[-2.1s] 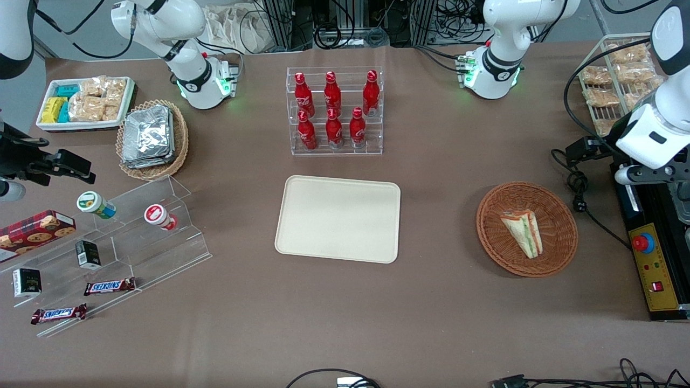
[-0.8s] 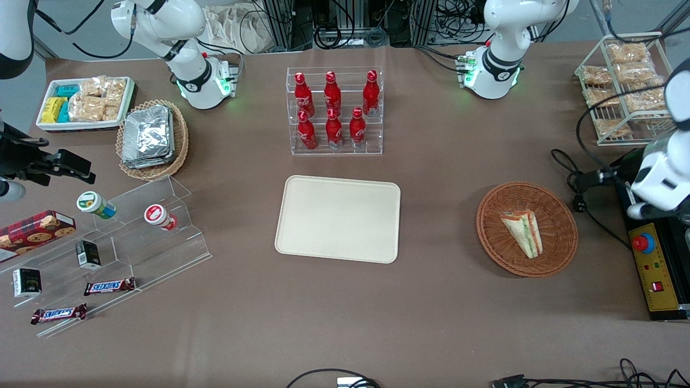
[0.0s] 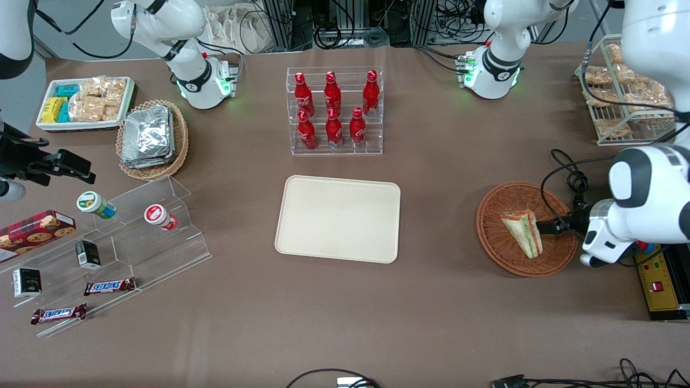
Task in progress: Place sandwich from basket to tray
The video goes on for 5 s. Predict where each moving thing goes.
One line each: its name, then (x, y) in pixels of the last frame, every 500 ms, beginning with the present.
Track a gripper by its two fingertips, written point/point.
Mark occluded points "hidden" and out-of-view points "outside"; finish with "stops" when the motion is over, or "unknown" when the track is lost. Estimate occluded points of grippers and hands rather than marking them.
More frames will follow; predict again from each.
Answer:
wrapped triangular sandwich: (523, 232) (523, 232) (523, 232) (524, 233) (526, 234) (514, 232) (469, 224) (430, 213) (399, 206) hidden hidden
gripper: (539, 224)/(567, 215) (522, 234)/(547, 222) (512, 235)/(535, 222) (513, 230)/(524, 224) (526, 227)/(532, 224) (507, 229)/(514, 227) (455, 218)/(464, 217) (421, 210)/(429, 210) (390, 209)/(399, 209) (372, 207)/(380, 207) (372, 209)/(381, 209)

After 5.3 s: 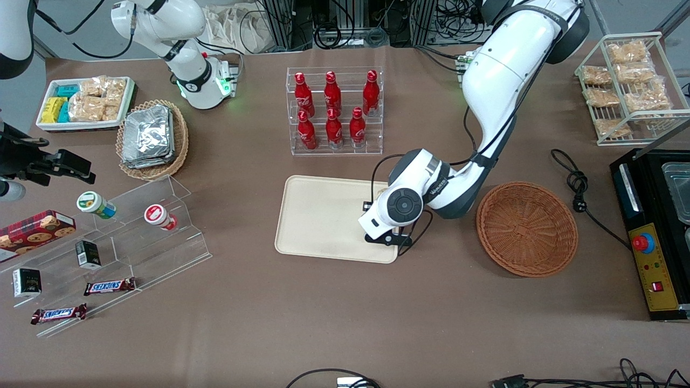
gripper: (379, 209)/(388, 210) (381, 208)/(390, 209) (379, 212)/(387, 213) (371, 212)/(395, 214) (375, 227)/(405, 228) (426, 225)/(462, 223) (519, 198)/(561, 195) (571, 183)/(614, 182) (574, 171)/(618, 169) (599, 162)/(644, 159) (595, 155)/(640, 152)

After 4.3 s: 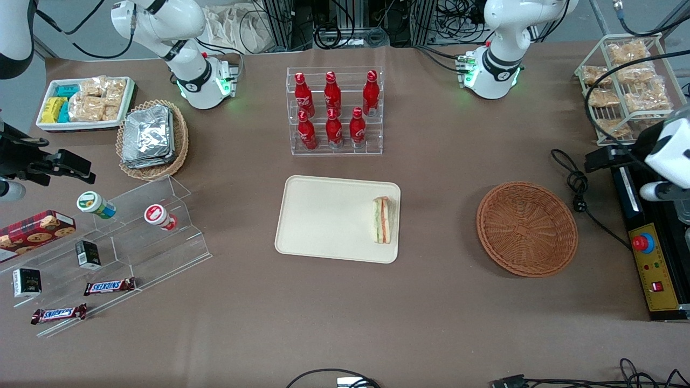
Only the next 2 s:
gripper: (588, 168)/(632, 165) (602, 157)/(647, 154) (579, 150)/(623, 149) stops

